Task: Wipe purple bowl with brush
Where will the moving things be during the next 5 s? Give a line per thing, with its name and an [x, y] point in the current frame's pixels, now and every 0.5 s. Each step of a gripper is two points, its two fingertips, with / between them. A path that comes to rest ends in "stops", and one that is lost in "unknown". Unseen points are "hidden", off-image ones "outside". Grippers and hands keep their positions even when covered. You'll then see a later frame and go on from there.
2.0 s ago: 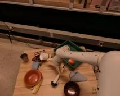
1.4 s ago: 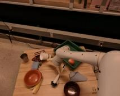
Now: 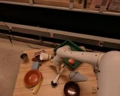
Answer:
robot's right gripper: [57, 72]/[49, 64] [57, 72]/[49, 64] [56, 72]/[48, 63] [54, 71]/[46, 62] [57, 77]/[49, 66] [59, 78]/[52, 67] [62, 79]/[55, 68] [67, 78]/[59, 68] [68, 77]/[60, 67] [67, 75]/[59, 67] [64, 74]/[57, 67]

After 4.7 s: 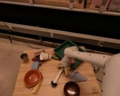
white dish brush: [58, 77] [58, 77] [57, 76] [54, 74] [54, 74] [54, 74] [54, 75] [52, 73] stops
robot's right gripper: [65, 75]/[58, 67] [63, 74]/[56, 67] [61, 73]/[57, 69] [59, 71]/[59, 70] [59, 69]/[58, 68] [61, 72]/[55, 66] [63, 73]/[54, 64] [60, 70]/[56, 66] [61, 71]/[55, 65] [63, 72]/[54, 65] [61, 71]/[56, 67]

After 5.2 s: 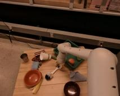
white dish brush: [52, 73] [53, 74] [49, 73] [46, 73] [44, 72] [47, 72] [50, 71] [53, 72] [55, 71] [54, 69] [52, 68]
orange bowl: [33, 78] [33, 78] [31, 78] [30, 79] [28, 79] [27, 80] [26, 81] stops
yellow banana: [37, 87] [37, 87] [37, 87] [37, 87] [38, 87] [38, 86] [39, 84] [40, 83] stops
robot's right gripper: [60, 70]/[57, 67] [59, 69]/[58, 68] [59, 69]/[58, 68] [55, 67]/[54, 66] [45, 64]/[45, 64] [45, 64]/[44, 63] [53, 64]/[53, 63] [57, 64]/[56, 64] [60, 64]/[59, 64] [57, 63]/[56, 62] [54, 62]/[53, 61]

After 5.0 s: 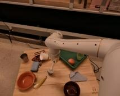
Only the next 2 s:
white dish brush: [52, 68] [51, 68] [51, 71] [55, 72] [57, 74]
robot's right gripper: [54, 62]/[53, 61] [53, 61]/[52, 61] [53, 63]/[52, 63] [56, 66]/[55, 65] [60, 68]/[59, 67]

